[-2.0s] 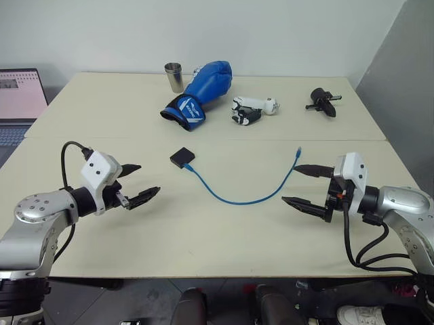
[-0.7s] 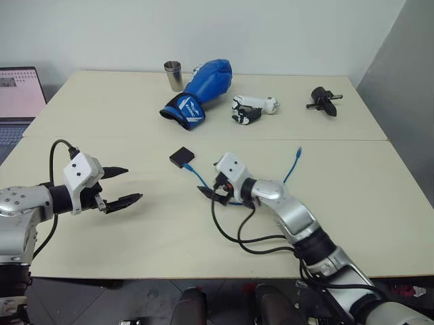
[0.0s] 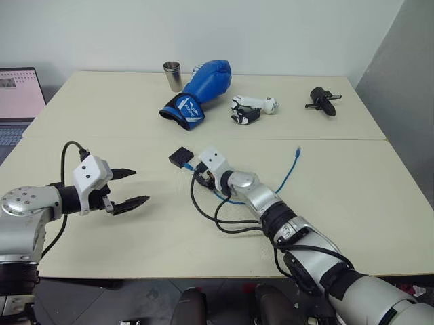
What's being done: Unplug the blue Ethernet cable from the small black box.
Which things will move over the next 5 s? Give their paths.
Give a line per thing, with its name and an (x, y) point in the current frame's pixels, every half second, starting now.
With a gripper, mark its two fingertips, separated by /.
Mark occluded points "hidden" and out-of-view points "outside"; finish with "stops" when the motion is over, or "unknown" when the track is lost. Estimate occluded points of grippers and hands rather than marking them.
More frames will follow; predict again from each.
small black box: (181, 157) (175, 167) (220, 188) (220, 188) (218, 182) (211, 171) (202, 168) (194, 164) (192, 164) (193, 166) (197, 168)
blue Ethernet cable: (246, 184) (247, 182) (288, 189) (288, 189) (288, 186) (284, 180) (279, 179) (274, 178) stops
left gripper: (136, 172)/(150, 197) (150, 172)/(161, 196) (165, 176)/(175, 200) (168, 181)/(177, 206) (173, 179)/(182, 199) (183, 174)/(191, 185) (191, 171)/(199, 180) (200, 169)/(206, 174) (202, 171)/(205, 175) (200, 168)/(203, 173) (198, 169)/(200, 173)
right gripper: (195, 167)/(192, 171) (196, 175)/(193, 178) (239, 193)/(233, 204) (233, 191)/(228, 201) (232, 185)/(229, 192) (226, 174)/(224, 180) (218, 171)/(218, 177) (211, 167)/(211, 174) (210, 166)/(210, 174) (211, 168)/(211, 175) (214, 169)/(215, 176)

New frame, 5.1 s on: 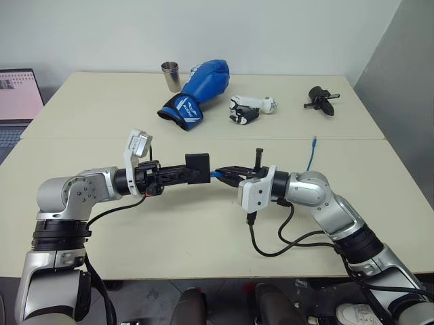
small black box: (198, 169) (200, 171) (204, 176) (208, 175) (208, 175) (208, 177) (208, 178) (207, 179) stops
blue Ethernet cable: (275, 179) (275, 182) (276, 186) (277, 187) (277, 187) (277, 188) (276, 189) (276, 190) stops
left gripper: (198, 169)/(200, 173) (201, 172)/(202, 176) (205, 175)/(206, 180) (207, 174)/(209, 180) (207, 174)/(209, 180) (207, 175)/(209, 181) (207, 177)/(208, 183) (207, 178)/(208, 184) stops
right gripper: (215, 169)/(216, 177) (220, 172)/(219, 186) (229, 175)/(225, 200) (231, 177)/(224, 192) (225, 175)/(218, 188) (225, 178)/(218, 189) (224, 182)/(219, 191) (223, 186)/(220, 192) (224, 188)/(219, 196) stops

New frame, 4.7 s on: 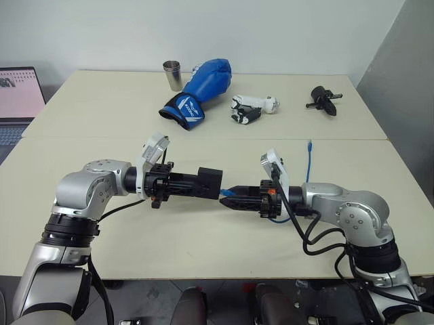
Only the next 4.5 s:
small black box: (210, 183) (209, 181) (208, 180) (209, 181) (209, 183) (201, 180) (207, 167) (185, 144) (165, 146) (149, 156)
blue Ethernet cable: (276, 194) (276, 192) (275, 192) (276, 193) (276, 194) (281, 194) (305, 183) (310, 181) stops
left gripper: (208, 182)/(210, 188) (208, 179)/(209, 185) (208, 179)/(209, 184) (208, 180)/(209, 186) (208, 182)/(209, 187) (201, 179)/(202, 185) (208, 167)/(210, 172) (185, 144)/(190, 149) (161, 147)/(174, 152) (140, 157)/(161, 161)
right gripper: (226, 190)/(219, 200) (225, 186)/(218, 196) (224, 186)/(219, 194) (224, 187)/(220, 194) (224, 189)/(221, 194) (237, 184)/(234, 188) (266, 162)/(262, 166) (256, 157)/(247, 171) (243, 163)/(234, 181) (231, 171)/(224, 192)

